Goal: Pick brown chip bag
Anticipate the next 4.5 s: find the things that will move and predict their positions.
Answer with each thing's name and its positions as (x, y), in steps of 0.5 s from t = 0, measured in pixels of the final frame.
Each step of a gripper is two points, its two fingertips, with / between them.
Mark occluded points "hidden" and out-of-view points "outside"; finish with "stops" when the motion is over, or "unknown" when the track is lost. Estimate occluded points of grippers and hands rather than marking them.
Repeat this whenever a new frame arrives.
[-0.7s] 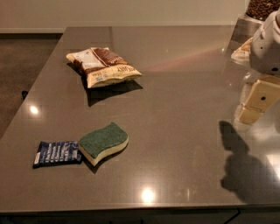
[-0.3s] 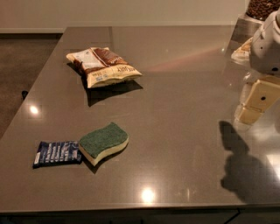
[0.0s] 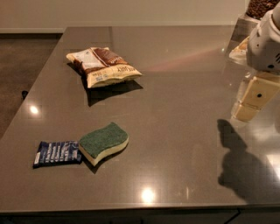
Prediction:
brown chip bag: (103, 68) (103, 68) (103, 68) (103, 68) (103, 68) (103, 68) (103, 68) (103, 67) (109, 64) (114, 63)
robot gripper: (238, 125)/(234, 111) (209, 110)/(208, 97) (183, 100)/(182, 87) (157, 92)/(157, 80) (132, 85)/(133, 73) (120, 88)/(121, 74) (111, 90)/(112, 75) (110, 82)/(110, 76) (117, 71)/(116, 68) (123, 63)/(122, 60)

